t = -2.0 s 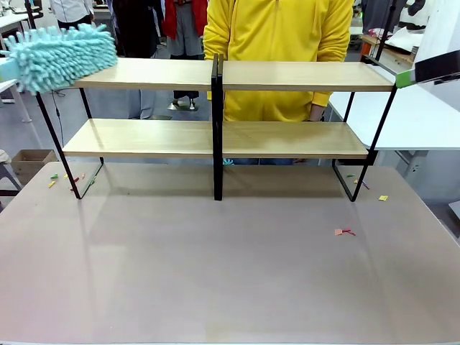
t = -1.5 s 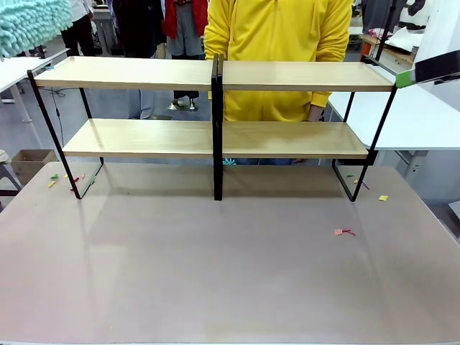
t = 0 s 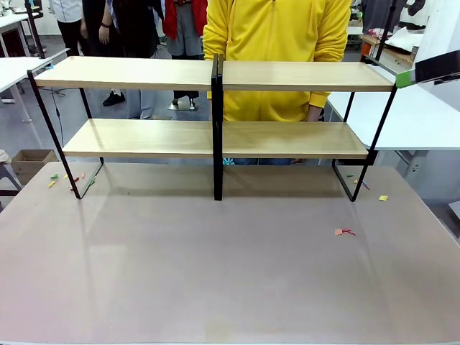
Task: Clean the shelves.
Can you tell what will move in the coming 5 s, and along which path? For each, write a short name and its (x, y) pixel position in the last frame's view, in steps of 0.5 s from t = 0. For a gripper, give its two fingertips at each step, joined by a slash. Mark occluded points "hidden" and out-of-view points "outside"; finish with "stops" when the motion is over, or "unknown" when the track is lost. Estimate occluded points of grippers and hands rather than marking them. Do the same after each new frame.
turquoise microfiber duster: hidden hidden hidden hidden hidden (11, 30) (16, 43) (28, 49) (27, 55) (31, 60) (29, 58)

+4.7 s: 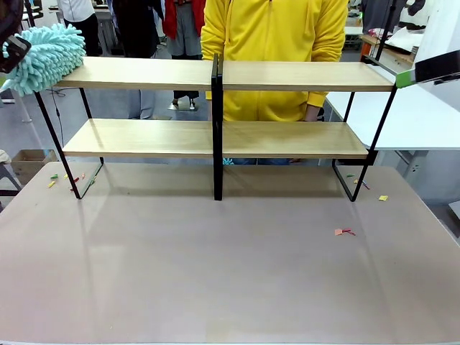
turquoise microfiber duster: (37, 62) (24, 55) (1, 11) hidden hidden hidden hidden (29, 142) (14, 262) (25, 337) (61, 329)
robot's right gripper: (433, 80)/(399, 81) (433, 80)/(399, 81) (433, 81)/(399, 81) (433, 81)/(399, 81) (433, 81)/(399, 81) (433, 81)/(399, 81) (433, 81)/(399, 81) (413, 114)/(394, 107) (430, 191)/(453, 157) (392, 279)/(388, 243) (398, 275)/(396, 238)

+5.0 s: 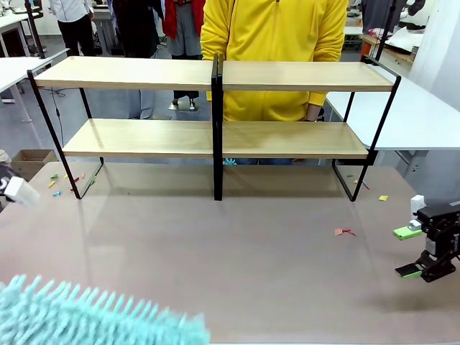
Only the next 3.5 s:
turquoise microfiber duster: (61, 329) (126, 245) (115, 242) (116, 262) stops
robot's left gripper: outside (32, 257)/(35, 257) (29, 242)/(38, 241) (17, 214)/(18, 211) outside outside stops
robot's right gripper: (398, 275)/(396, 238) (398, 275)/(396, 238) (398, 276)/(396, 238) (398, 276)/(396, 238) (400, 274)/(397, 236) (441, 202)/(448, 161) (435, 211)/(440, 170) (435, 211)/(440, 171)

